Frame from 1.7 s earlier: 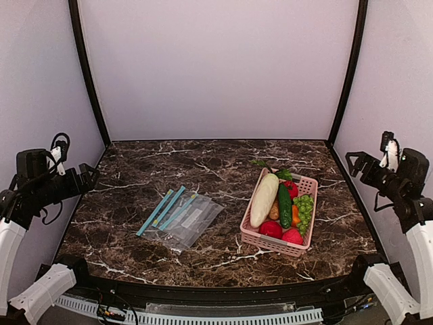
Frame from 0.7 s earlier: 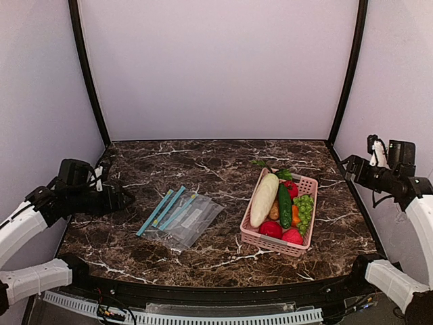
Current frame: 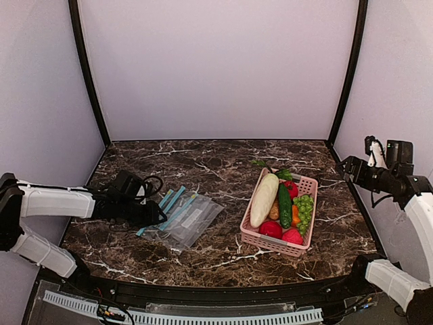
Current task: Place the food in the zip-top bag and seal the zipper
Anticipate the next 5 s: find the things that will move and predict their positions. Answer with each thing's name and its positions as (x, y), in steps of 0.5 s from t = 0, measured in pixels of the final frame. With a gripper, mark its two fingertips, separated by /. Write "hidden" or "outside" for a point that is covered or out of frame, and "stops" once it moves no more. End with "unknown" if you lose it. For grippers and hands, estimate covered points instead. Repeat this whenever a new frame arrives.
clear zip-top bag with blue zipper: (192, 219) (193, 218) (193, 217) (194, 216) (191, 212) (193, 210) (200, 213) (209, 216) (212, 214) stops
left gripper: (166, 217)/(165, 221) (167, 220)/(165, 223) (167, 223)/(166, 225) (167, 225)/(166, 227) (168, 220)/(167, 222) (173, 208)/(173, 210) (177, 207)/(176, 209) (177, 214)/(176, 216) stops
right gripper: (339, 164)/(346, 181) (339, 164)/(346, 181) (339, 164)/(346, 181) (339, 164)/(346, 181) (337, 164)/(344, 181) (320, 166)/(326, 180) (296, 170)/(299, 181) (273, 177)/(273, 186) (256, 189)/(255, 196) (244, 192)/(244, 198) (239, 186)/(238, 191)

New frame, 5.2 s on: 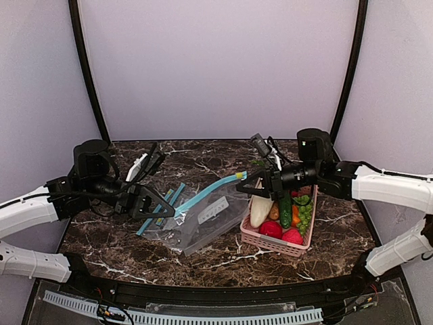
clear zip-top bag with blue zipper: (212, 213) (225, 225) (222, 226) (220, 227) (221, 228) (224, 230) (228, 232) (232, 236) (231, 247) (230, 257) (231, 256)
left gripper: (175, 212)/(175, 214) (170, 201)/(169, 209) (183, 196)/(190, 212) (202, 195)/(211, 213) (228, 199)/(232, 211) (245, 203)/(246, 211) (246, 206)/(247, 211) (247, 210)/(247, 213) (248, 221)/(247, 224) (248, 230)/(247, 232) (249, 229)/(248, 232)
right gripper: (237, 185)/(237, 190) (256, 199)/(258, 205) (249, 201)/(249, 206) (246, 202)/(244, 207) (246, 204)/(245, 208) (246, 206)/(245, 210) (247, 208)/(246, 212) (248, 210)/(247, 214) (250, 217)/(250, 221) (251, 222)/(252, 227) (249, 223)/(251, 227)

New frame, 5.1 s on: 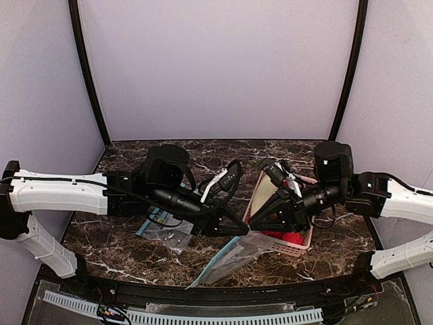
clear zip-top bag with blue zipper: (231, 256) (235, 255) (237, 251) (237, 249) (237, 247) (238, 244) (241, 241) (243, 237) (247, 230) stops
left gripper: (249, 230)/(248, 232) (249, 228)/(248, 231) (250, 223)/(249, 226) (248, 222)/(248, 225) (246, 221)/(246, 223) (245, 221)/(244, 224) (242, 224)/(241, 227) (238, 226)/(237, 229) (234, 228)/(233, 231) (231, 230)/(230, 233) (225, 231)/(225, 234)
right gripper: (249, 223)/(251, 227) (250, 223)/(251, 226) (252, 218)/(253, 221) (252, 215)/(253, 219) (252, 211)/(254, 214) (255, 207)/(256, 210) (257, 203)/(258, 206) (259, 199)/(260, 202) (264, 192)/(264, 194) (266, 188)/(266, 191) (267, 187)/(268, 190)

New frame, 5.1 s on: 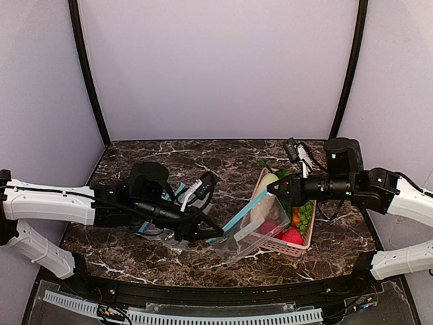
clear zip-top bag with blue zipper: (250, 228) (250, 228) (250, 227) (237, 218) (214, 192) (228, 200) (241, 207) (247, 210) stops
left gripper: (224, 232)/(223, 234) (219, 232)/(219, 235) (217, 234)/(216, 236) (206, 226)/(206, 228) (195, 209)/(194, 211) (209, 219)/(209, 221) (226, 229)/(225, 231) (235, 233)/(235, 236) stops
right gripper: (267, 187)/(268, 190) (269, 186)/(269, 189) (269, 186)/(270, 189) (261, 182)/(262, 186) (252, 175)/(252, 178) (235, 193)/(236, 196) (239, 204)/(240, 208) (248, 208)/(248, 211) stops

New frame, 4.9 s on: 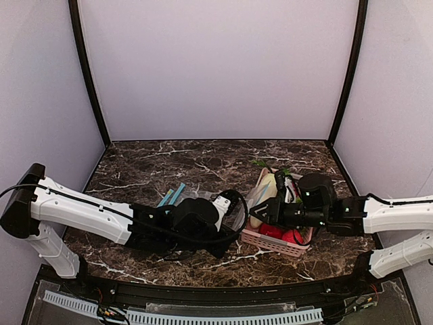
left gripper: (238, 234)/(237, 237) (239, 234)/(238, 237) (240, 235)/(239, 237) (243, 237)/(243, 241) (251, 230)/(251, 233) (253, 226)/(252, 229) (252, 221)/(251, 224) (248, 215)/(248, 218) (247, 212)/(246, 215) (242, 208)/(241, 211) (241, 205)/(240, 207)

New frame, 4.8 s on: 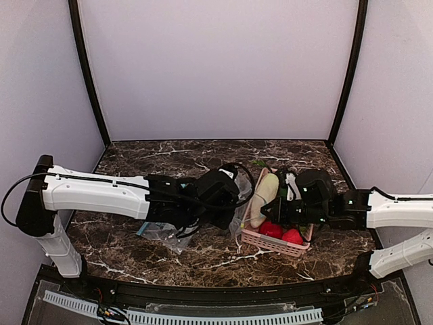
clear zip-top bag with blue zipper: (241, 204) (244, 208) (242, 213) (239, 211) (237, 207) (237, 202) (238, 203) (237, 207) (230, 209) (231, 210) (229, 207)
left gripper: (237, 204)/(237, 207) (247, 207)/(246, 209) (247, 212)/(247, 214) (247, 208)/(246, 211) (243, 202)/(242, 205) (229, 196)/(228, 199) (230, 199)/(229, 202) (237, 202)/(236, 205) (243, 201)/(242, 204) (236, 199)/(235, 202) (221, 196)/(220, 199)
right gripper: (260, 209)/(261, 211) (249, 201)/(250, 205) (244, 200)/(245, 206) (241, 201)/(242, 209) (241, 201)/(242, 209) (247, 196)/(248, 203) (244, 197)/(245, 202) (237, 200)/(238, 205) (235, 199)/(236, 206) (236, 203)/(237, 211) (232, 201)/(233, 208)

